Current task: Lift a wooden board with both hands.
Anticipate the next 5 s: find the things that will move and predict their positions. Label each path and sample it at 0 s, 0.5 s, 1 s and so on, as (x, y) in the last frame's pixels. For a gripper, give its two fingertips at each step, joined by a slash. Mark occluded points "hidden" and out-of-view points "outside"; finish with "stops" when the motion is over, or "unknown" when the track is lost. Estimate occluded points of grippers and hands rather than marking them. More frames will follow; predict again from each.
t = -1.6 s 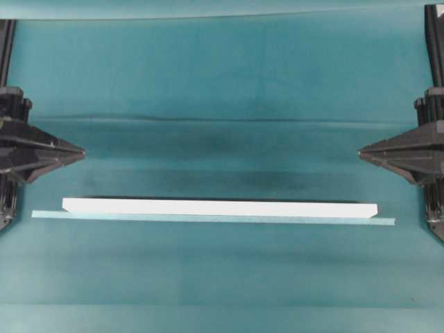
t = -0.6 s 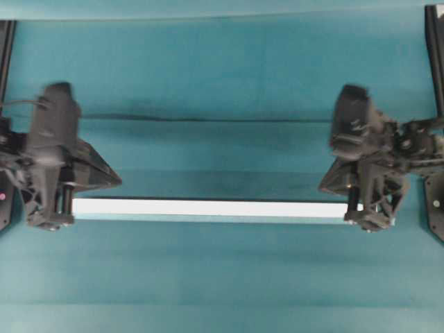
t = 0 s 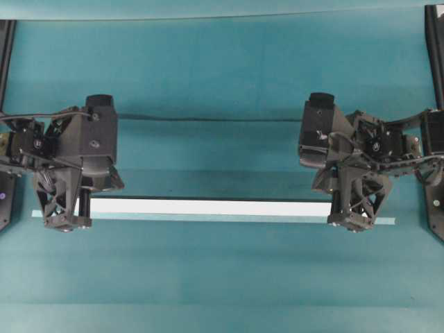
long white wooden board: (220, 208) (220, 208) (220, 208) (220, 208) (220, 208) (220, 208) (220, 208) (220, 206) (220, 205) (220, 193) (220, 181)
robot's left gripper: (125, 183)/(125, 183) (123, 171)/(126, 203) (117, 171)/(117, 220) (130, 179)/(128, 224) (130, 179)/(128, 222) (129, 180)/(127, 223) (129, 182)/(128, 222) (129, 198)/(129, 207) (128, 197)/(129, 206) (125, 185)/(126, 194) (120, 172)/(120, 181)
robot's right gripper: (312, 193)/(313, 182) (311, 214)/(318, 165) (314, 218)/(321, 171) (309, 233)/(310, 188) (305, 236)/(306, 192) (303, 229)/(305, 186) (302, 228)/(305, 187) (305, 214)/(305, 203) (305, 213)/(306, 202) (310, 200)/(311, 188) (312, 188)/(314, 176)

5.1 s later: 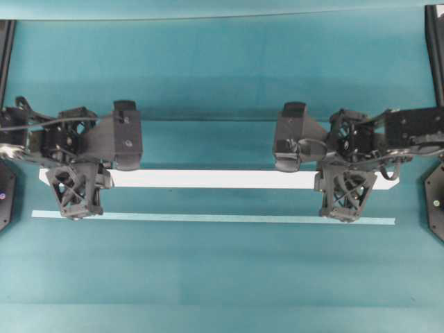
long white wooden board: (219, 179) (219, 167) (220, 156) (220, 143) (220, 128) (220, 123) (220, 124) (220, 129) (221, 133) (221, 159) (221, 181)
robot's left gripper: (119, 169)/(119, 179) (112, 158)/(113, 168) (105, 146)/(106, 157) (100, 132)/(101, 144) (94, 115)/(94, 127) (89, 106)/(90, 119) (89, 105)/(89, 118) (88, 103)/(88, 116) (96, 118)/(96, 131) (112, 154)/(112, 164) (115, 172)/(116, 181)
robot's right gripper: (314, 185)/(315, 172) (319, 172)/(321, 159) (324, 162)/(327, 148) (336, 151)/(339, 136) (347, 137)/(350, 121) (347, 134)/(350, 118) (347, 134)/(350, 117) (347, 133)/(349, 117) (343, 145)/(345, 130) (329, 173)/(331, 159) (317, 190)/(318, 178)

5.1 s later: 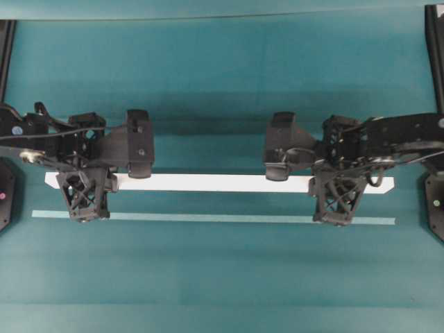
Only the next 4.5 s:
long white wooden board: (219, 182) (220, 191) (220, 200) (220, 205) stops
robot's left gripper: (119, 174)/(120, 183) (124, 183)/(125, 192) (127, 194)/(127, 203) (129, 197)/(129, 206) (128, 199)/(128, 208) (130, 200)/(130, 209) (128, 200)/(128, 209) (125, 187)/(124, 221) (129, 179)/(126, 225) (124, 161)/(120, 214)
robot's right gripper: (313, 191)/(315, 179) (304, 201)/(305, 189) (306, 210)/(306, 199) (306, 216)/(307, 205) (305, 217)/(306, 206) (303, 216)/(303, 205) (301, 216)/(302, 205) (300, 231)/(303, 189) (293, 228)/(297, 185) (297, 205)/(301, 156)

